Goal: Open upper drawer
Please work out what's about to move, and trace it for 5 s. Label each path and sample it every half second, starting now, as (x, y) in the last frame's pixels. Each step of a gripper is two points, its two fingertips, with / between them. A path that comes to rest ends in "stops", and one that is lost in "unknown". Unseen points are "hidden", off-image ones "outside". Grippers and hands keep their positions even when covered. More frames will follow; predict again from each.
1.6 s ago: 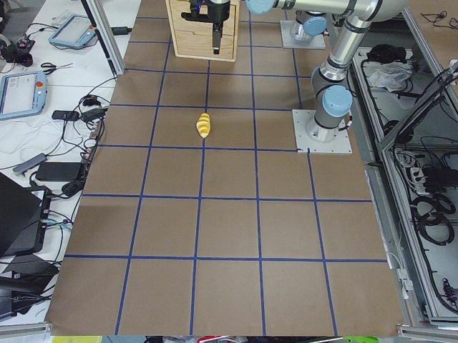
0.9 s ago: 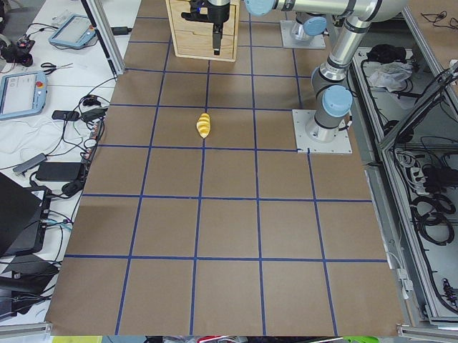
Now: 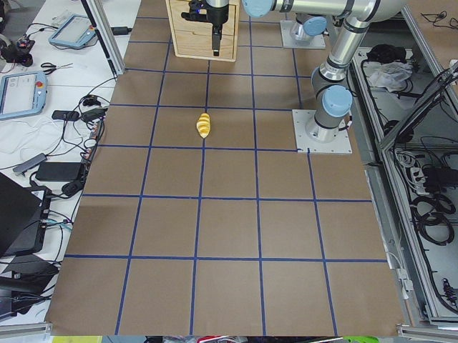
robot's left gripper: (216, 56)/(218, 41) (212, 55)/(212, 39) (204, 49)/(202, 32) (202, 41)/(201, 25) (203, 38)/(204, 21) (204, 37)/(205, 20) (205, 36)/(206, 19) (205, 37)/(206, 20) (204, 38)/(205, 21) (202, 42)/(203, 26) (199, 47)/(200, 31)

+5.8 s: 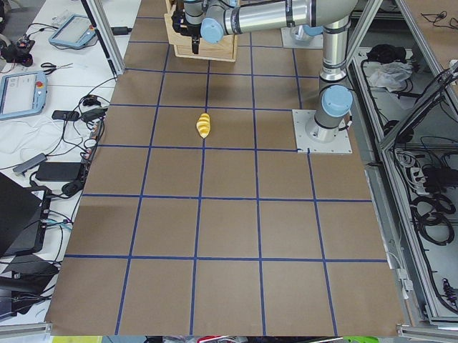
wooden drawer with black handle: (201, 21) (200, 25) (200, 28) stops
robot's left gripper: (196, 54)/(198, 38) (196, 58)/(197, 41) (195, 63)/(195, 46) (194, 65)/(194, 49) (199, 58)/(199, 41) (205, 55)/(205, 40) (211, 50)/(212, 36) stops

